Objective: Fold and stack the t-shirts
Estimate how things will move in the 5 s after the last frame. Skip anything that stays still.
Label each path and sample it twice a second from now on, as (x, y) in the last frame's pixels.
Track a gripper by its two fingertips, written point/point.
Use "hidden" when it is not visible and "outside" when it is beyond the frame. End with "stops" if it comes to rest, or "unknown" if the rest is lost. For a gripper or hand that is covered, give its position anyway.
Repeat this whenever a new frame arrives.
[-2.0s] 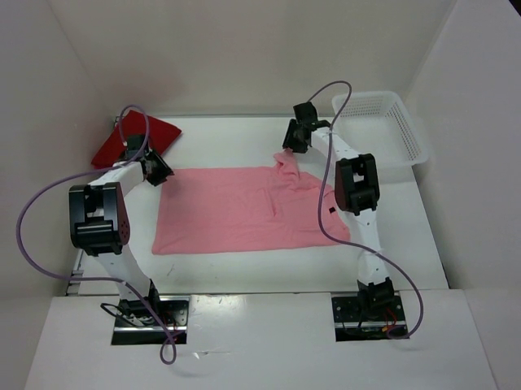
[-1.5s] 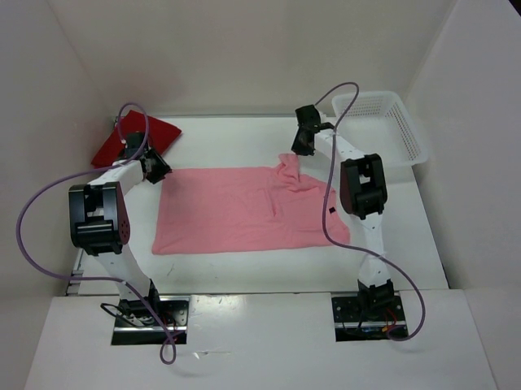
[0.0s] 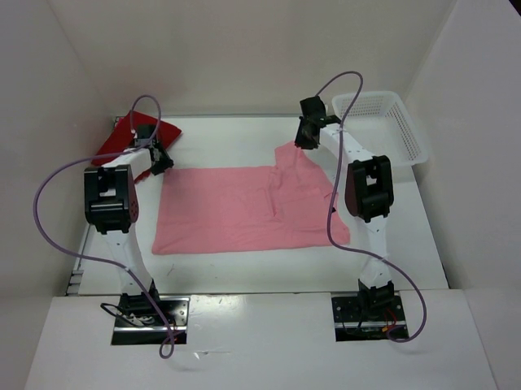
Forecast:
left gripper: (173, 164)/(167, 170) (173, 162)/(168, 169) (172, 159)/(168, 166) stops
right gripper: (295, 144)/(300, 148) (294, 125)/(303, 130) (292, 140)/(300, 145) (293, 140)/(296, 144) (297, 136)/(302, 140) (302, 132)/(310, 137) (295, 134)/(304, 139) (292, 134)/(301, 139) (292, 134)/(298, 139) (293, 134)/(296, 138) (299, 128)/(302, 131)

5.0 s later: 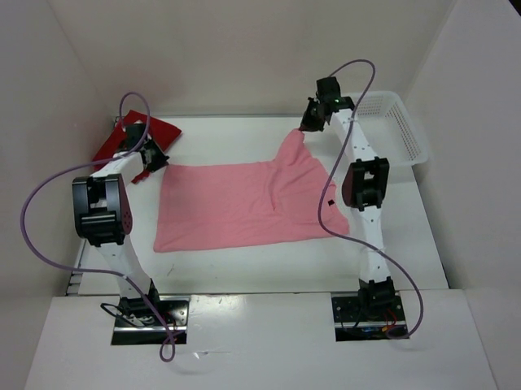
pink t-shirt: (249, 201) (249, 204) (249, 210) (252, 215) stops
left gripper: (169, 158)/(168, 164) (163, 163)/(162, 167) (156, 176)/(157, 181) (157, 192)/(156, 197) (161, 200)/(155, 206) (180, 192)/(174, 197) (183, 200)/(178, 205) (180, 197)/(176, 202) (178, 194)/(173, 199) (178, 192)/(173, 197) (178, 189)/(173, 194)
right gripper: (299, 128)/(302, 131) (319, 150)/(322, 152) (329, 183)/(333, 186) (336, 205)/(340, 207) (327, 203)/(332, 207) (299, 193)/(304, 195) (293, 193)/(299, 195) (294, 193)/(298, 196) (291, 200)/(294, 203) (282, 225)/(286, 227) (295, 215)/(301, 218)

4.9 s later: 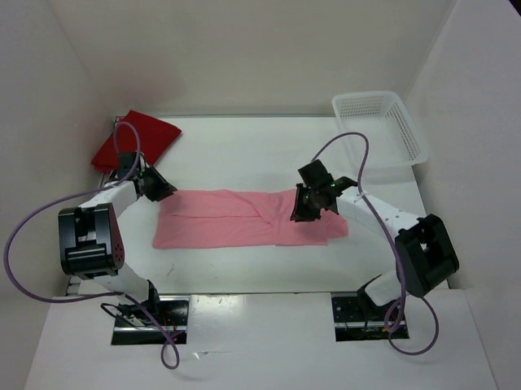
pink t-shirt: (251, 217) (251, 217) (251, 215) (251, 211) (251, 211) (251, 211) (251, 211) (248, 206) (236, 181) (234, 176) (234, 176)
left gripper: (177, 189)/(173, 194) (178, 189)/(173, 194) (178, 194)/(174, 198) (169, 194)/(165, 199) (187, 193)/(181, 199) (179, 205)/(174, 211) (173, 185)/(166, 191) (195, 192)/(190, 196) (206, 190)/(201, 194) (198, 187)/(194, 190) (191, 193)/(186, 197)
right gripper: (291, 219)/(296, 222) (325, 189)/(335, 196) (327, 180)/(330, 185) (324, 173)/(329, 177) (307, 184)/(311, 187) (306, 207)/(310, 209) (307, 190)/(312, 193) (289, 184)/(294, 186) (270, 129)/(277, 133) (231, 188)/(237, 190) (209, 227)/(219, 233)

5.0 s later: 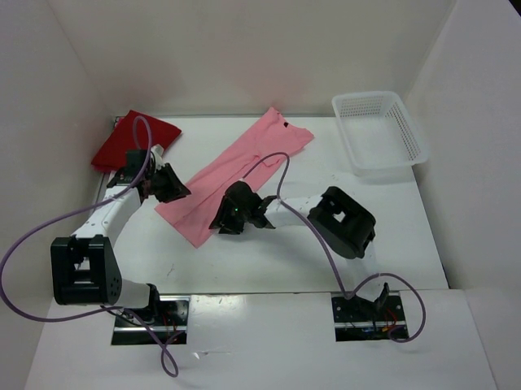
pink t-shirt: (234, 176) (249, 184) (266, 195) (267, 195) (267, 195) (267, 195) (266, 201) (269, 178) (270, 174) stops
left gripper: (191, 193)/(186, 197) (207, 213)/(199, 217) (226, 239)/(215, 242) (229, 256)/(216, 259) (231, 260)/(223, 263) (229, 262)/(226, 263) (225, 264)/(222, 266) (234, 188)/(231, 189) (242, 173)/(236, 176) (239, 171)/(230, 176) (249, 211)/(244, 213)
right gripper: (209, 227)/(219, 233) (241, 237)/(249, 241) (282, 247)/(293, 253) (294, 267)/(304, 274) (290, 265)/(298, 272) (291, 268)/(294, 270) (288, 264)/(291, 267) (299, 194)/(301, 197) (301, 187)/(304, 189) (294, 180)/(301, 184) (271, 187)/(275, 189)

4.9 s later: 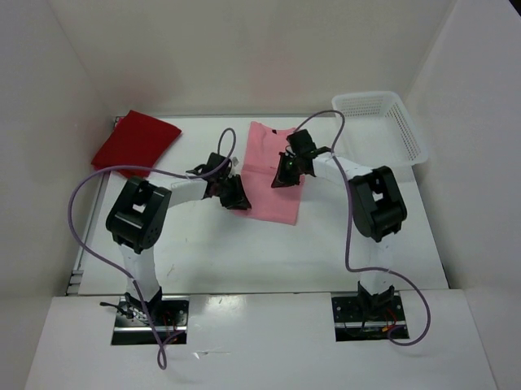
pink t-shirt: (270, 173) (268, 175) (268, 176) (269, 176) (267, 179) (260, 191) (256, 205) (257, 194) (257, 185) stops
left gripper: (251, 207)/(246, 210) (244, 225)/(238, 229) (239, 219)/(231, 224) (235, 213)/(226, 219) (234, 217)/(228, 221) (226, 233)/(223, 235) (220, 236)/(217, 239) (223, 193)/(217, 198) (228, 158)/(220, 164) (249, 165)/(240, 170) (242, 156)/(233, 161)
right gripper: (271, 186)/(275, 188) (271, 192)/(275, 194) (280, 210)/(287, 214) (288, 223)/(296, 229) (289, 226)/(295, 231) (291, 235)/(295, 238) (291, 236)/(293, 238) (287, 194)/(290, 196) (282, 162)/(286, 164) (275, 178)/(279, 180) (277, 197)/(281, 199)

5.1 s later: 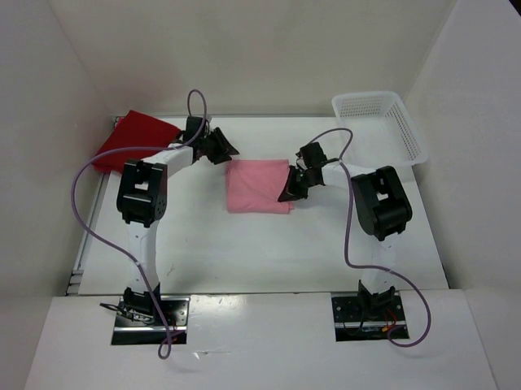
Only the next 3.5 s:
pink t-shirt: (259, 186) (260, 187) (259, 188) (259, 188) (273, 191) (224, 120) (149, 140) (139, 144)
left gripper: (239, 154)/(231, 159) (247, 162)/(240, 167) (246, 199)/(232, 207) (236, 189)/(221, 199) (258, 184)/(253, 186) (216, 112)/(213, 114) (153, 158)/(148, 180) (167, 176)/(154, 198)
right gripper: (278, 200)/(282, 202) (275, 186)/(279, 187) (278, 176)/(282, 178) (276, 162)/(284, 167) (292, 156)/(301, 161) (300, 168)/(308, 173) (299, 173)/(306, 178) (290, 184)/(307, 195)

